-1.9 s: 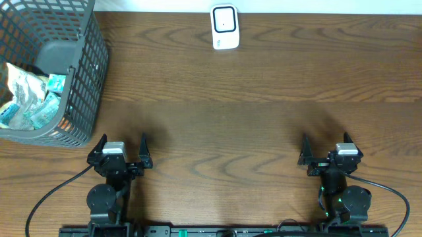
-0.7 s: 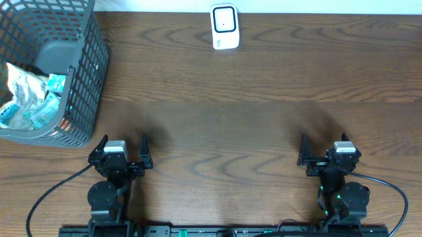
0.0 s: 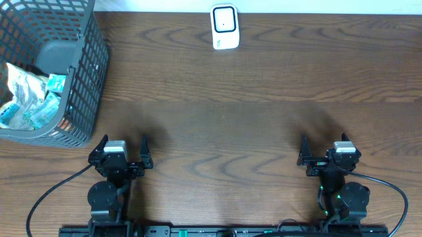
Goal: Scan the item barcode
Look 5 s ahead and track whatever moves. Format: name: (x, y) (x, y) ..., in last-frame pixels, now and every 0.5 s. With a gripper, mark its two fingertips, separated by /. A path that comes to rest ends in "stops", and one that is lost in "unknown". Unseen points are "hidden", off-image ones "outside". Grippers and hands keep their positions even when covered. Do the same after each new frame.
robot's left gripper: (109, 136)/(143, 135) (109, 136)/(143, 135) (109, 136)/(143, 135) (109, 136)/(143, 135) (138, 133)/(167, 142) (155, 131)/(179, 156) (137, 112)/(168, 131) (119, 47)/(157, 58) outside/(47, 11) outside/(17, 35) (4, 81)/(44, 84)

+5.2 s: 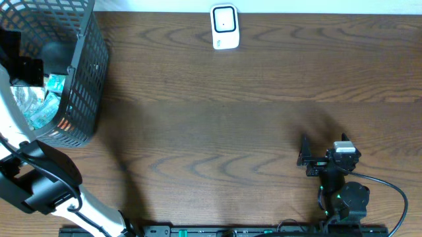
white snack bag with blue edges: (21, 97) (23, 97) (24, 97) (25, 97) (26, 96) (26, 96) (26, 96) (27, 98) (22, 63) (17, 23) (159, 51)
robot's left gripper: outside/(38, 78) outside/(30, 102) (8, 105)/(32, 108) (20, 104)/(22, 104) outside outside/(20, 71) (7, 104)/(41, 106) (33, 113)/(35, 113) (0, 73)/(3, 72) outside (177, 62)/(179, 61)

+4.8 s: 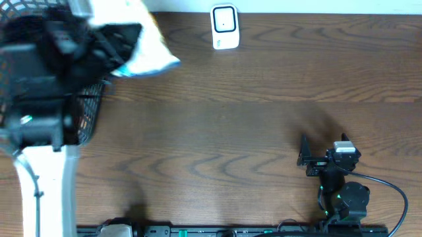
white snack bag with blue edges: (135, 36) (194, 72) (204, 99) (195, 99) (194, 99) (194, 99) (192, 101) (165, 97) (181, 100) (177, 96) (177, 95)
robot's left gripper: (134, 29)/(136, 28) (194, 84)/(196, 84) (203, 93)/(211, 96) (228, 82)/(240, 85) (166, 78)/(198, 75) (175, 106)/(203, 101) (198, 111)/(199, 111) (149, 78)/(151, 78) (152, 88)/(178, 93) (154, 71)/(183, 71) (158, 98)/(185, 98)

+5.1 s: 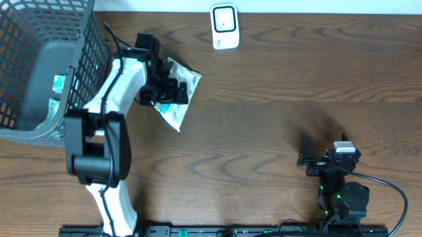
white snack bag with blue edges: (177, 95) (168, 90) (169, 80) (187, 86) (197, 95) (205, 93) (225, 90) (236, 87) (238, 87) (245, 88) (254, 88)
robot's left gripper: (159, 102)/(186, 102) (167, 102)/(168, 102) (151, 81)/(152, 81) (185, 102)/(196, 107) (171, 58)/(188, 59) (159, 88)/(174, 88) (213, 103)/(225, 102) (219, 82)/(231, 81) (201, 56)/(218, 56) (228, 85)/(243, 85) (249, 92)/(262, 92)

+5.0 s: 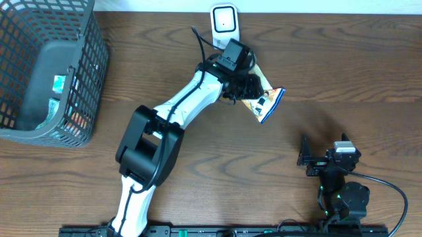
white snack bag with blue edges: (254, 88) (254, 88) (265, 104) (270, 114) stops
robot's left gripper: (249, 92)/(262, 92) (221, 53)/(235, 52) (240, 75)/(253, 76) (255, 79)/(268, 81) (208, 79)/(233, 82) (59, 10)/(94, 3) outside/(20, 64) (22, 120)/(41, 92) (29, 122)/(46, 94) (32, 127)/(54, 102) (50, 134)/(73, 114)

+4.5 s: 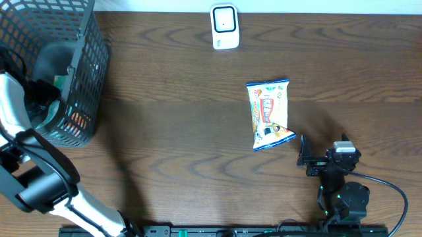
crinkled teal packet: (51, 115) (51, 112) (51, 110) (19, 41) (136, 32) (212, 90) (236, 101) (235, 110) stops
robot's left gripper: (32, 127)/(54, 102) (50, 134)/(73, 114) (56, 120)/(60, 116) (8, 57)/(11, 49) (133, 49)/(139, 44) (204, 94)/(210, 91) (229, 108)/(240, 101) (225, 98)/(246, 89) (67, 16)/(96, 1) outside/(3, 44) (41, 86)/(47, 63)

